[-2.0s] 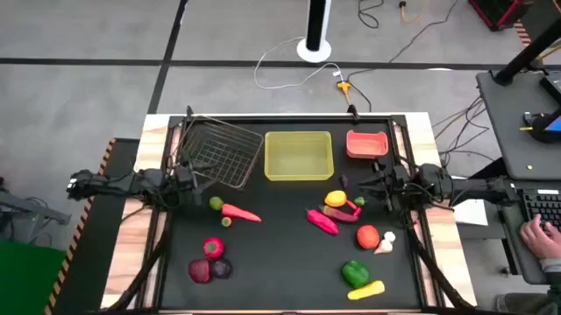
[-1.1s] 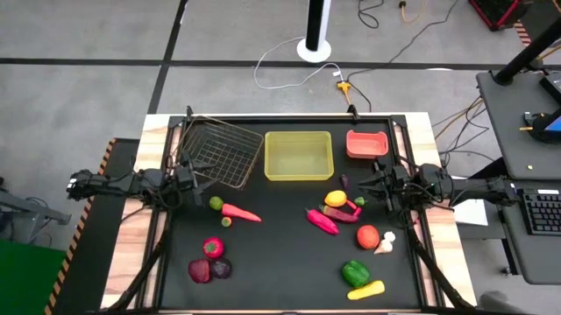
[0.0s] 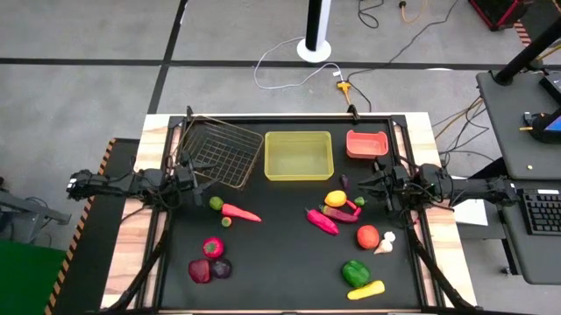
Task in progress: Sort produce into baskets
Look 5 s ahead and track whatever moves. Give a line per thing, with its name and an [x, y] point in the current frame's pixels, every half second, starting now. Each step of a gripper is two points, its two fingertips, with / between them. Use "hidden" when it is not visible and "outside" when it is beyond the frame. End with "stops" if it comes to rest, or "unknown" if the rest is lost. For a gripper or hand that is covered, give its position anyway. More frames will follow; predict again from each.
left gripper: [216, 180]/[216, 165] [216, 180]/[216, 165] [216, 180]/[216, 165] [216, 180]/[216, 165] [217, 178]/[216, 165] [220, 173]/[218, 165] [225, 179]/[222, 173] [234, 198]/[234, 190] [237, 224]/[240, 210] [237, 233]/[243, 213] [238, 230]/[244, 210]
right gripper: [359, 189]/[358, 184] [359, 189]/[358, 184] [359, 189]/[358, 184] [359, 189]/[358, 184] [359, 189]/[358, 183] [359, 188]/[358, 183] [360, 186]/[359, 181] [360, 180]/[360, 176] [360, 178]/[360, 173] [360, 175]/[360, 170] [355, 177]/[355, 169]

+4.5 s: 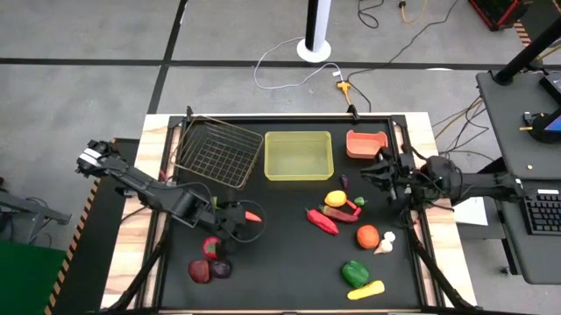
orange carrot: [240, 213] [240, 213] [240, 213] [240, 213] hidden hidden hidden [257, 206] [278, 180] [295, 160] hidden
left gripper: [237, 233]/[243, 213] [238, 230]/[244, 210] [239, 228]/[245, 207] [240, 226]/[246, 205] [240, 224]/[245, 205] [240, 220]/[244, 207] [243, 221]/[246, 209] [256, 212]/[259, 201] [280, 187]/[281, 175] [299, 167]/[299, 155] [300, 165]/[301, 153]
right gripper: [360, 175]/[360, 170] [355, 177]/[355, 169] [350, 179]/[350, 168] [345, 180]/[345, 167] [344, 181]/[343, 168] [344, 181]/[343, 169] [344, 181]/[343, 169] [343, 182]/[343, 170] [343, 184]/[342, 172] stops

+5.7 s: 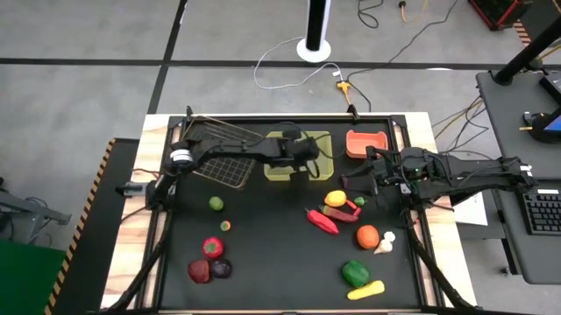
yellow lemon: [335, 199] [335, 199] [335, 199] [335, 199] [335, 199] [335, 199] [335, 199] [334, 199] [333, 200] [327, 197] [302, 193]
left gripper: [302, 163]/[302, 151] [305, 170]/[304, 155] [309, 178]/[306, 158] [294, 195]/[291, 172] [268, 213]/[267, 188] [246, 223]/[243, 196] [242, 219]/[235, 195] [247, 212]/[237, 192] [249, 211]/[240, 192] [253, 215]/[247, 197] [262, 220]/[258, 200]
right gripper: [343, 188]/[342, 175] [343, 188]/[342, 175] [343, 188]/[342, 175] [341, 191]/[340, 176] [340, 196]/[337, 178] [341, 203]/[335, 180] [340, 207]/[333, 183] [339, 209]/[333, 188] [336, 209]/[332, 191] [329, 206]/[326, 188] [307, 203]/[305, 184]

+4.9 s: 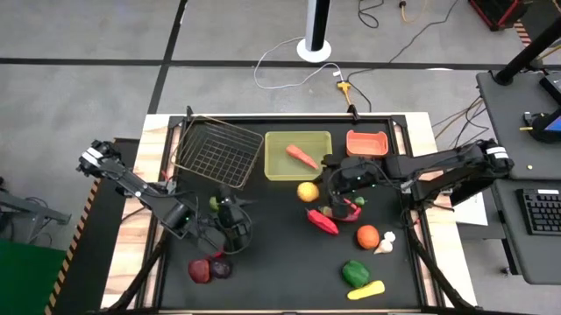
yellow lemon: [308, 192] [291, 198] [288, 199] [280, 191] [266, 178] hidden hidden [213, 158] [219, 156] [222, 153] [224, 149]
left gripper: [258, 223]/[255, 201] [279, 213]/[271, 195] [287, 210]/[279, 192] [279, 200]/[272, 186] [267, 187]/[257, 175] [246, 174]/[237, 160] [224, 160]/[218, 146] [216, 165]/[210, 151] [221, 164]/[218, 148] [225, 161]/[222, 143] [230, 157]/[225, 137]
right gripper: [311, 201]/[310, 182] [299, 206]/[296, 188] [296, 208]/[293, 188] [299, 204]/[293, 183] [302, 196]/[295, 174] [304, 196]/[297, 175] [306, 196]/[299, 176] stops

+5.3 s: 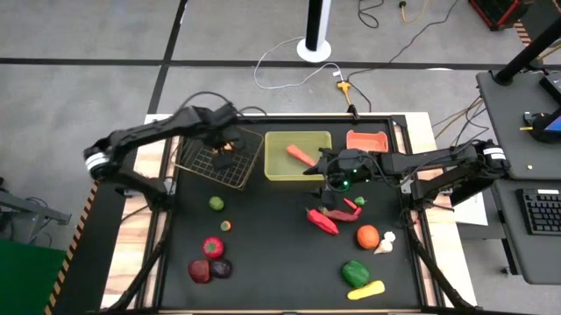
left gripper: [232, 154]/[227, 133] [231, 166]/[225, 145] [231, 178]/[223, 157] [235, 198]/[229, 175] [236, 207]/[231, 182] [236, 206]/[231, 180] stops
right gripper: [306, 193]/[302, 173] [310, 200]/[306, 179] [314, 207]/[310, 186] [325, 221]/[319, 199] [345, 229]/[337, 209] [359, 237]/[350, 216] [364, 242]/[354, 222] [369, 244]/[357, 225] [373, 245]/[359, 227] stops

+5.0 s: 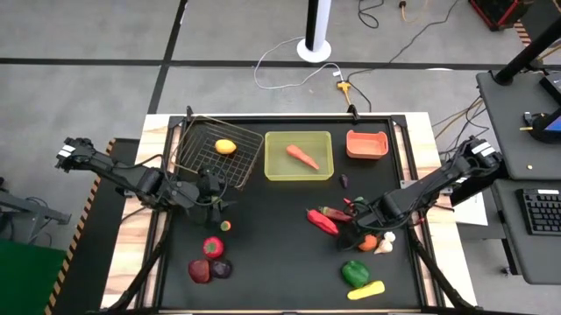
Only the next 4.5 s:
round orange fruit: [366, 239] [340, 215] [298, 196] [281, 201] [272, 205] [272, 205] [272, 205] [249, 178] [223, 151] [224, 145]
left gripper: [237, 202]/[231, 177] [238, 202]/[233, 178] [242, 201]/[238, 182] [250, 211]/[250, 189] [259, 218]/[260, 193] [268, 217]/[267, 192] [269, 217]/[267, 194] [249, 190]/[242, 168] [225, 164]/[215, 142] [229, 157]/[223, 135]
right gripper: [373, 246]/[359, 230] [343, 226]/[335, 205] [298, 207]/[303, 184] [287, 215]/[287, 189] [280, 219]/[278, 192] [280, 219]/[277, 192] [280, 219]/[275, 192] [282, 203]/[282, 178] [284, 189]/[287, 167] [284, 189]/[287, 167]

